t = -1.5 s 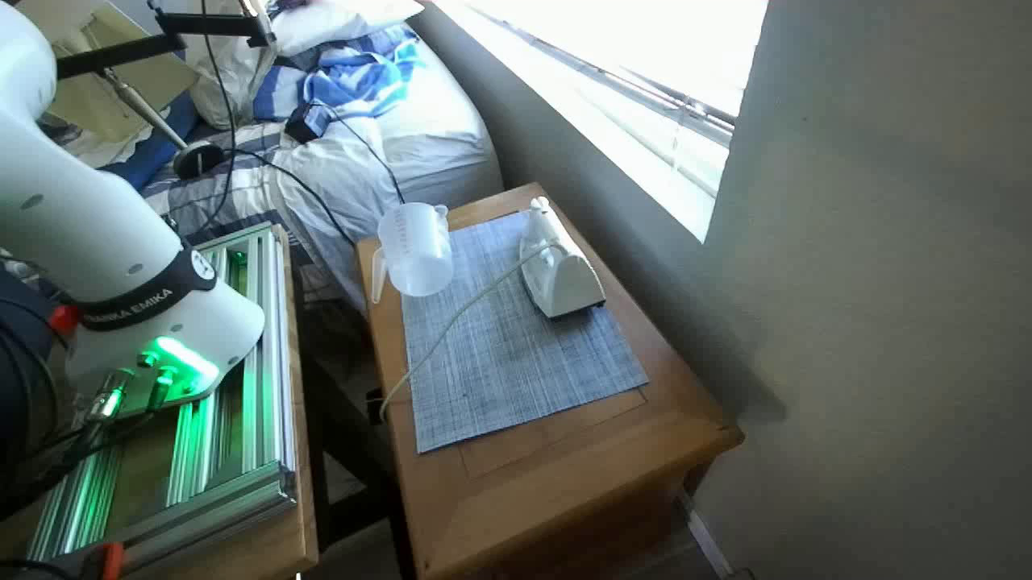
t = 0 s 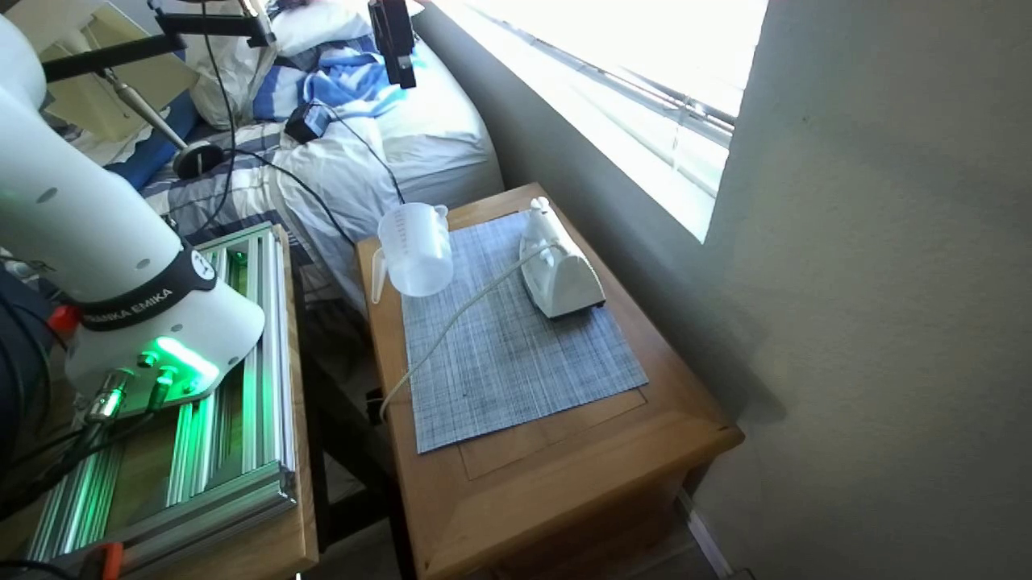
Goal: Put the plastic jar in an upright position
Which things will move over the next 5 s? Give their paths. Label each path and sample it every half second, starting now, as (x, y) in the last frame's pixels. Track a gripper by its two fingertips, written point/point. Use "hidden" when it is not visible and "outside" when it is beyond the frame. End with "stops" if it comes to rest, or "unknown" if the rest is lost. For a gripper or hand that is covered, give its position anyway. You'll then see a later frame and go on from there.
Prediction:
gripper: (410, 86)/(400, 82) (408, 94)/(400, 90) (402, 160)/(399, 147) (389, 201)/(388, 185) (380, 210)/(382, 196) (385, 217)/(390, 202) (394, 226)/(402, 212) (400, 229)/(407, 217) (404, 231)/(408, 226) (407, 229)/(408, 228) (416, 232)/(417, 231)

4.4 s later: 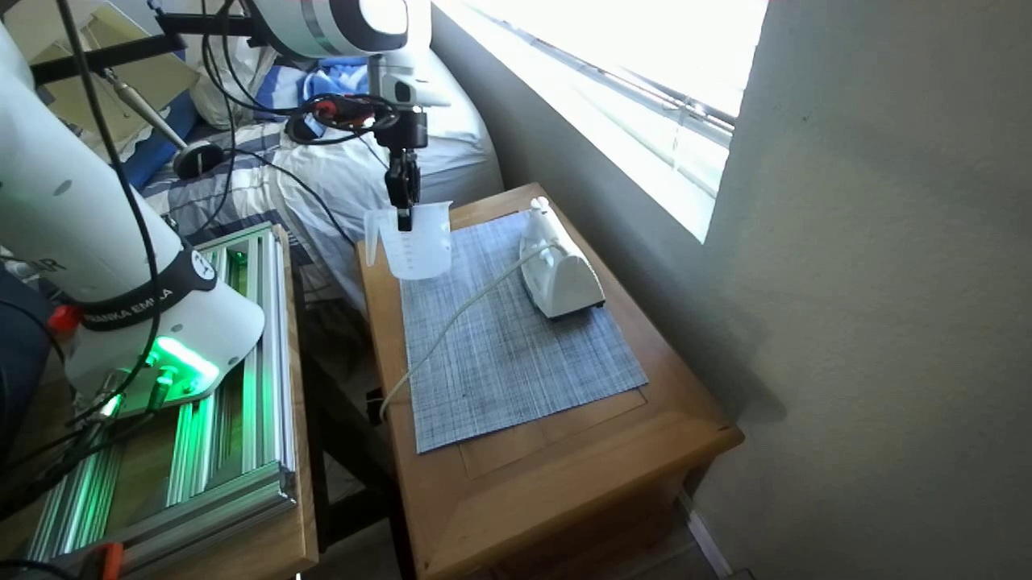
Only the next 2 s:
translucent plastic measuring jar: (414, 242) (423, 239) (436, 236) (445, 239) (447, 241)
gripper: (407, 229)/(408, 228) (412, 232)/(413, 231) (422, 234)/(423, 233) (433, 247)/(441, 235) (434, 244)/(453, 217)

